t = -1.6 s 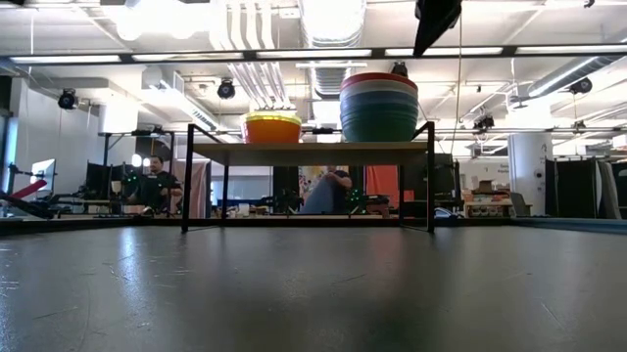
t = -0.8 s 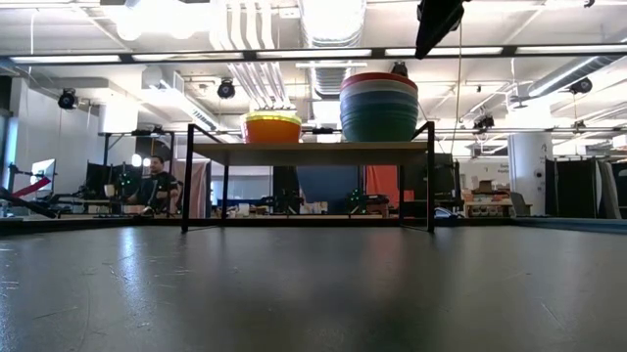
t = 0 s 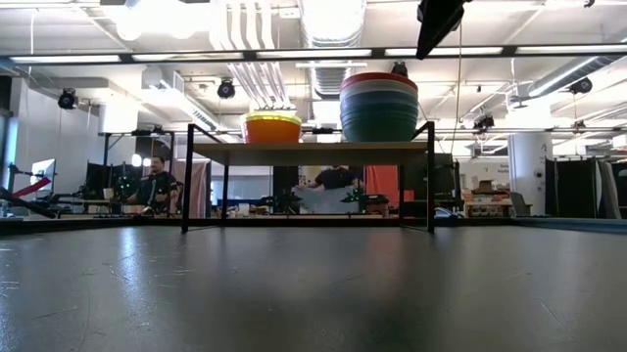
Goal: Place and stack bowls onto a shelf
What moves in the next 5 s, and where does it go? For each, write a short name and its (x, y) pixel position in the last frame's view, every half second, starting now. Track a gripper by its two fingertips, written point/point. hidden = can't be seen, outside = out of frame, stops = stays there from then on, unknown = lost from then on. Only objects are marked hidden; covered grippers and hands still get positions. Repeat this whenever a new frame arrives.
translucent pink bowl: hidden hidden (254, 45) (262, 87) (265, 111) (262, 113) (260, 118) stops
robot's left gripper: outside (163, 30)/(163, 30) (275, 36)/(275, 36) (280, 91)/(280, 91) (276, 113)/(276, 113) (268, 102)/(269, 102) (265, 85)/(269, 85) (219, 18)/(223, 14) (170, 56)/(171, 51) (162, 123)/(165, 118) (155, 165)/(156, 161)
robot's right gripper: (425, 39)/(422, 52) (434, 43)/(429, 55) (444, 58)/(437, 68) (458, 83)/(450, 89) (453, 91)/(448, 99) (469, 102)/(463, 110) (469, 78)/(463, 89) (466, 70)/(460, 83) (470, 87)/(464, 103) (477, 118)/(472, 135) (482, 141)/(479, 155)

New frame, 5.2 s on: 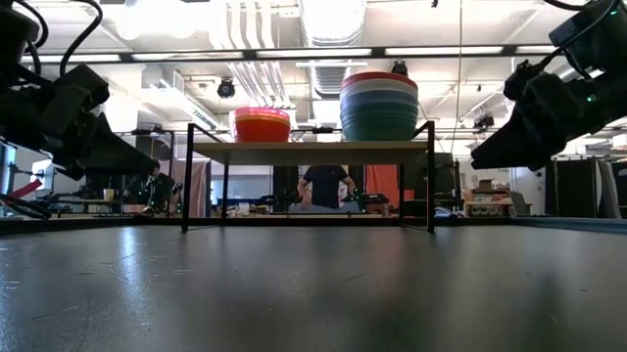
robot's left gripper: (155, 169)/(156, 165) (154, 172)/(155, 169) (156, 157)/(157, 152) (157, 117)/(158, 106) (154, 99)/(153, 87) (151, 84)/(150, 70) stops
robot's right gripper: (479, 145)/(477, 156) (479, 145)/(477, 155) (479, 142)/(476, 152) (479, 103)/(476, 118) (488, 84)/(483, 102) (487, 89)/(483, 107) stops

